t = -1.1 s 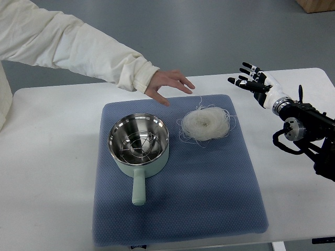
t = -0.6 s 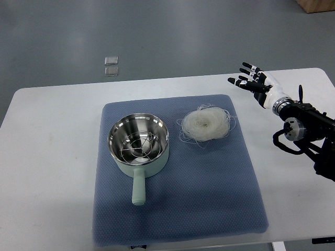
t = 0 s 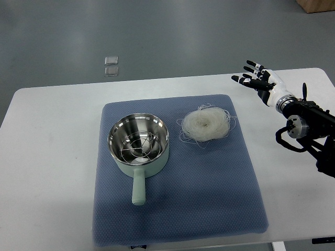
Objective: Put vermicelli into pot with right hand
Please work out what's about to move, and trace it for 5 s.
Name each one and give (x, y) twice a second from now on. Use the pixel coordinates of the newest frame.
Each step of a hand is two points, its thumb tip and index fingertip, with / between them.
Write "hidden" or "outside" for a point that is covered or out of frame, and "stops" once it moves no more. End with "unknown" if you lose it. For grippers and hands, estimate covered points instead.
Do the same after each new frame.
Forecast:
white vermicelli bundle: (206, 124) (206, 124) (206, 124) (206, 124) (206, 124) (206, 124) (207, 128) (209, 111) (177, 70) (135, 109) (135, 133)
five-fingered robot hand: (232, 77)/(247, 61) (234, 73)/(250, 57) (219, 80)/(224, 57) (191, 94)/(180, 60) (201, 133)/(174, 109) (210, 136)/(185, 114) (209, 142)/(188, 120) (207, 120)/(194, 100) (175, 81)/(161, 54) (135, 121)/(116, 96) (142, 131)/(119, 108)

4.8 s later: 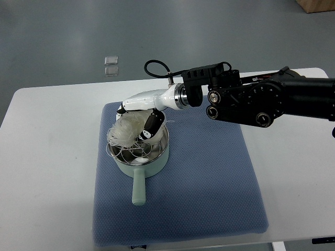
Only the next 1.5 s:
white vermicelli bundle: (136, 129) (133, 139) (132, 143) (132, 143)
five-fingered robot hand: (138, 139)/(117, 116) (147, 120)/(121, 95) (177, 78)/(164, 49) (222, 71)/(233, 53)

